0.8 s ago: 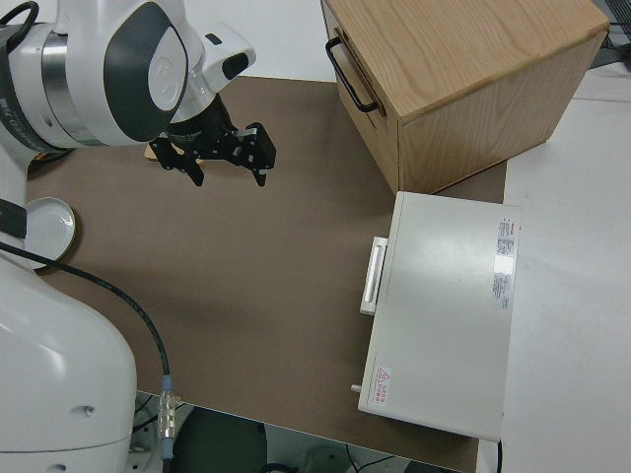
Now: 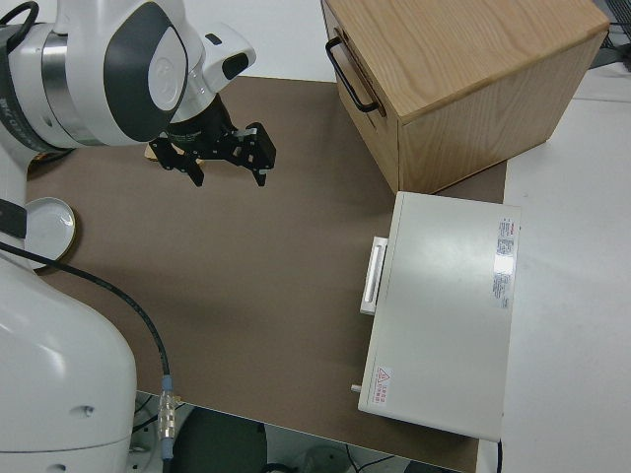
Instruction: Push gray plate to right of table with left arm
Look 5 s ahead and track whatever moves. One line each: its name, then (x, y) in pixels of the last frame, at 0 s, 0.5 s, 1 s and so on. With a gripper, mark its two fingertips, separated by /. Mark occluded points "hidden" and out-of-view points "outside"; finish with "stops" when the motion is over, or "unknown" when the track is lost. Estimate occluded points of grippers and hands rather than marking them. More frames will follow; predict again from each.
gray round plate: (40, 234) (40, 234) (40, 234) (40, 234) (40, 234) (40, 234) (40, 234) (40, 235) (44, 235) (71, 228) (110, 233)
left gripper: outside outside outside outside outside outside (16, 235)/(4, 248) (15, 238)/(6, 247) (18, 240)/(12, 244) (45, 234)/(39, 238) (84, 242)/(78, 246)

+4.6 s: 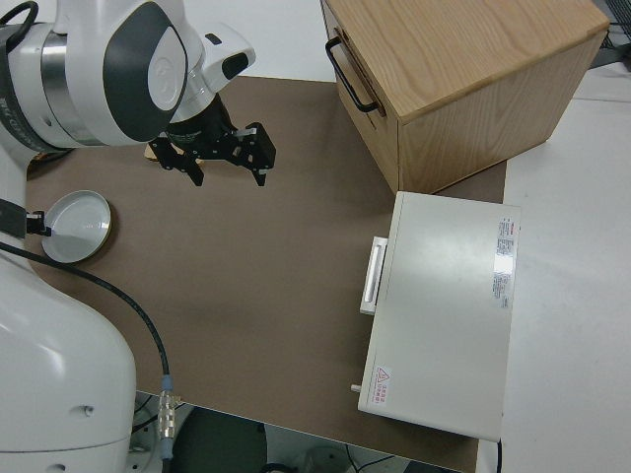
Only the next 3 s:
gray round plate: (76, 227) (118, 234) (160, 241) (188, 246) stops
left gripper: (50, 233)/(44, 236) (92, 244)/(87, 248) (135, 255)/(129, 259) (165, 263)/(153, 268) (171, 261)/(144, 271) (135, 244)/(98, 254) (83, 222)/(38, 229)

